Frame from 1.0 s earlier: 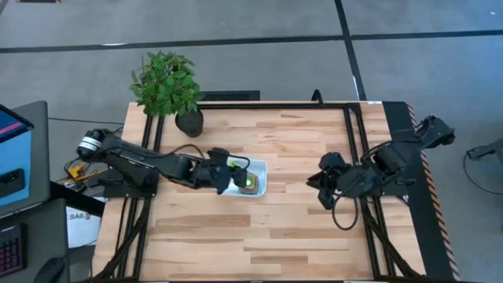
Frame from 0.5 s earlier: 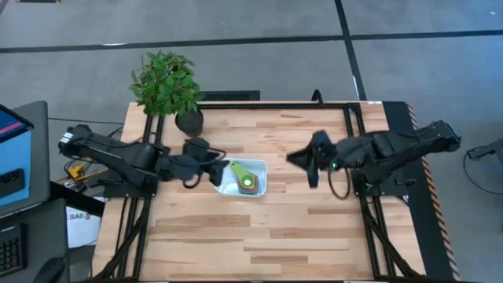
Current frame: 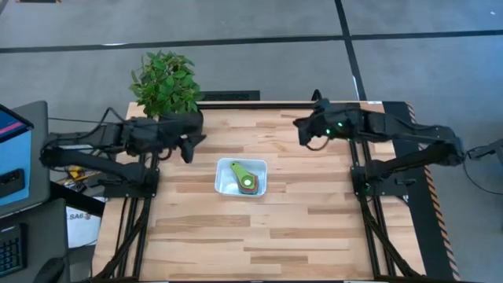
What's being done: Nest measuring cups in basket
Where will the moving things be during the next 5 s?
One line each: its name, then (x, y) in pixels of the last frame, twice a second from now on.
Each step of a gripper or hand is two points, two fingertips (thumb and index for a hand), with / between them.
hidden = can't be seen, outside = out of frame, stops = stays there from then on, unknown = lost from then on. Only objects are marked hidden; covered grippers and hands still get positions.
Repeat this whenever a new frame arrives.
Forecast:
robot's left gripper: (201, 125)/(207, 134) (197, 140)/(197, 140) (202, 153)/(202, 153) (199, 153)/(200, 153) (197, 158)/(197, 158) (190, 160)/(190, 160) (195, 176)/(195, 176) (196, 175)/(196, 175) (194, 186)/(194, 186) (197, 177)/(197, 177) (197, 177)/(197, 177)
robot's right gripper: (291, 123)/(294, 121) (284, 142)/(284, 141) (310, 147)/(310, 147) (334, 153)/(334, 153) (320, 163)/(320, 163) (318, 161)/(318, 161) (315, 161)/(315, 161) (315, 164)/(314, 163) (313, 168)/(313, 167) stops

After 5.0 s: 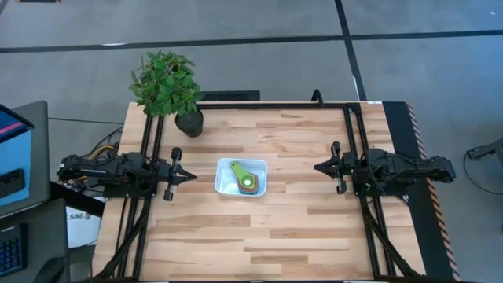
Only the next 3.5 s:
black computer mouse: (49, 272) (49, 272) (49, 266) (45, 261) (47, 263) stops
human hand: outside (20, 281)/(35, 273) (26, 278)/(42, 254) (26, 275)/(33, 253) (28, 276)/(37, 253) (29, 275)/(39, 252) stops

